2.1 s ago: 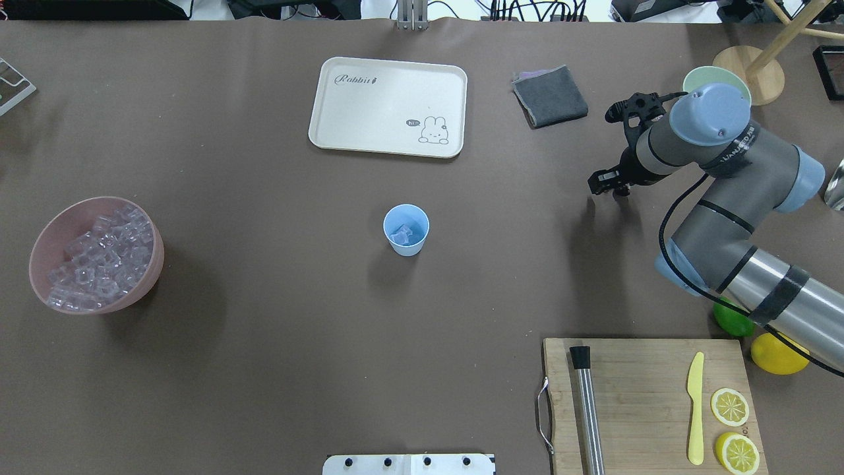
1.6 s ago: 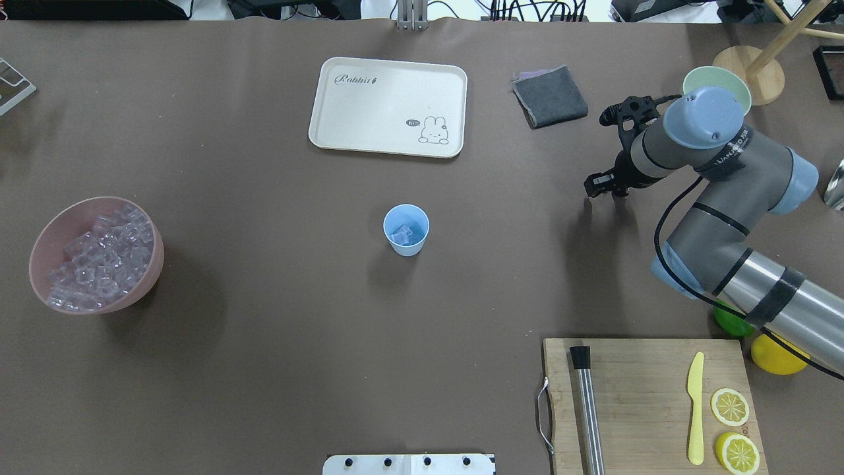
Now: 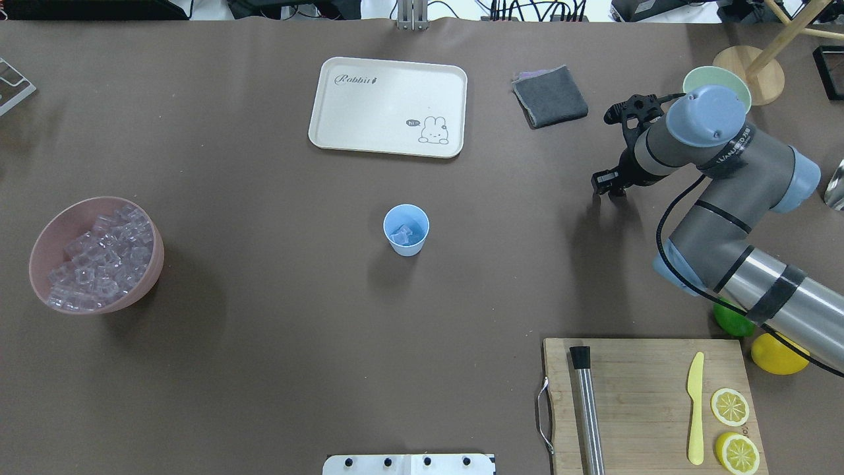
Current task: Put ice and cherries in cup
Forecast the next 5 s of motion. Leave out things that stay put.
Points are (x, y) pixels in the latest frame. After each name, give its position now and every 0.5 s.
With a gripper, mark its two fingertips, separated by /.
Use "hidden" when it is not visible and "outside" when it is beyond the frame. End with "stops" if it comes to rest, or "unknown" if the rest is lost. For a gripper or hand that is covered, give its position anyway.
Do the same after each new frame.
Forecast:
dark cherries: (615, 191) (609, 184) (608, 171) (597, 132) (535, 107) (464, 132) (414, 180) (403, 212) (406, 225) (410, 231) (413, 232)
robot's right gripper: (603, 193)/(630, 186) (613, 192)/(622, 189) (619, 166)/(628, 163) (615, 120)/(623, 118) (549, 92)/(558, 91) (471, 106)/(480, 104) (418, 169)/(427, 167) (406, 199)/(414, 195) (408, 211)/(416, 207) (405, 220)/(421, 213) (389, 226)/(434, 206)

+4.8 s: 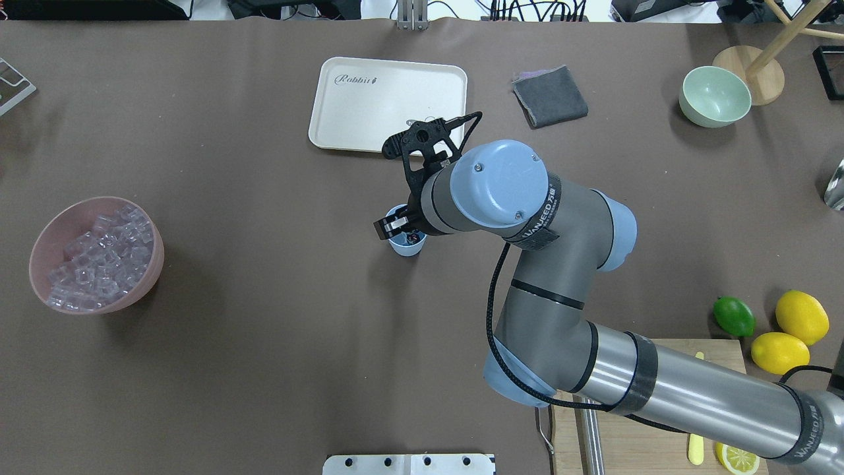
robot's right gripper: (392, 226)/(430, 210) (405, 199)/(455, 181) (498, 129)/(548, 116) (604, 97)/(654, 88) (715, 95)/(768, 90) (758, 105)/(814, 102) (776, 108)/(832, 108) (816, 111)/outside outside outside outside

